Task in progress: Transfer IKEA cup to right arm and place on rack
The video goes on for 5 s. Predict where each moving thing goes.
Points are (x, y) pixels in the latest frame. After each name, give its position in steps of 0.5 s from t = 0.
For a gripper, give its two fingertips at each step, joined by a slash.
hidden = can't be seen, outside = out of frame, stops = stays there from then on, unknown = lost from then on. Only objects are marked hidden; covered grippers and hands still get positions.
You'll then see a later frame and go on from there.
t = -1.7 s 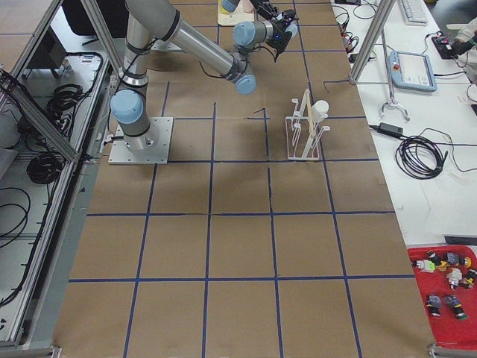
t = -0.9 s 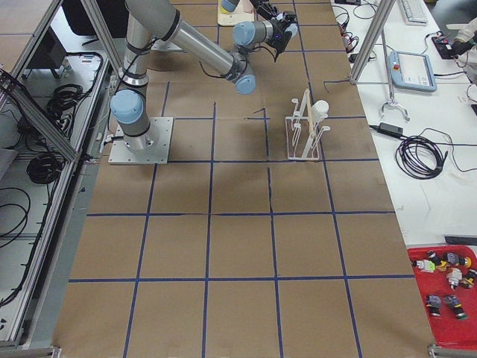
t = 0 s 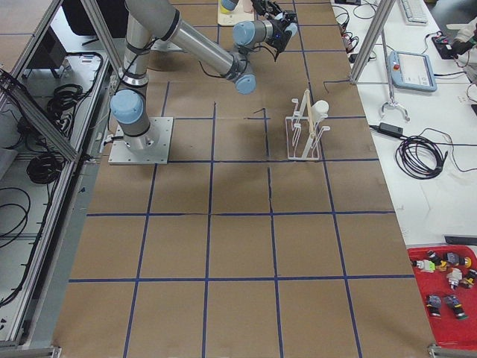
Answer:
light blue cup: (291, 29) (298, 37) (305, 44) (312, 53) (321, 71) (327, 91) (332, 110) (333, 118) (330, 121) (328, 127) (325, 134)
robot's left gripper: (284, 21)/(274, 21) (287, 12)/(277, 12) (291, 5)/(285, 5) (295, 4)/(295, 6) (282, 5)/(284, 12) outside outside stops
robot's right gripper: (297, 22)/(291, 34) (297, 22)/(291, 34) (305, 28)/(301, 41) (316, 42)/(318, 57) (331, 69)/(338, 79) (351, 96)/(358, 105) (346, 108)/(352, 118) (341, 111)/(347, 121) (339, 113)/(345, 123) (338, 114)/(344, 124) (335, 111)/(344, 126)

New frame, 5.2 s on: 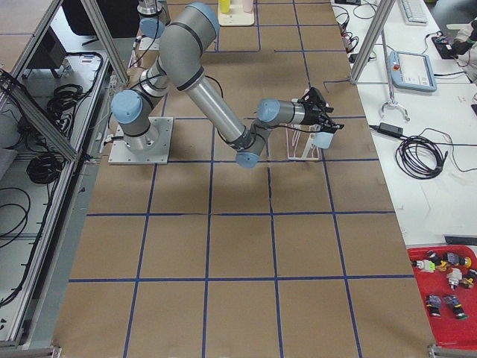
robot's right gripper: (335, 111)/(344, 126) (337, 103)/(347, 118) (332, 83)/(341, 101) (313, 68)/(320, 88) (275, 63)/(279, 82) (237, 59)/(241, 77) (233, 53)/(234, 68) (236, 49)/(238, 64) (239, 51)/(242, 65) stops

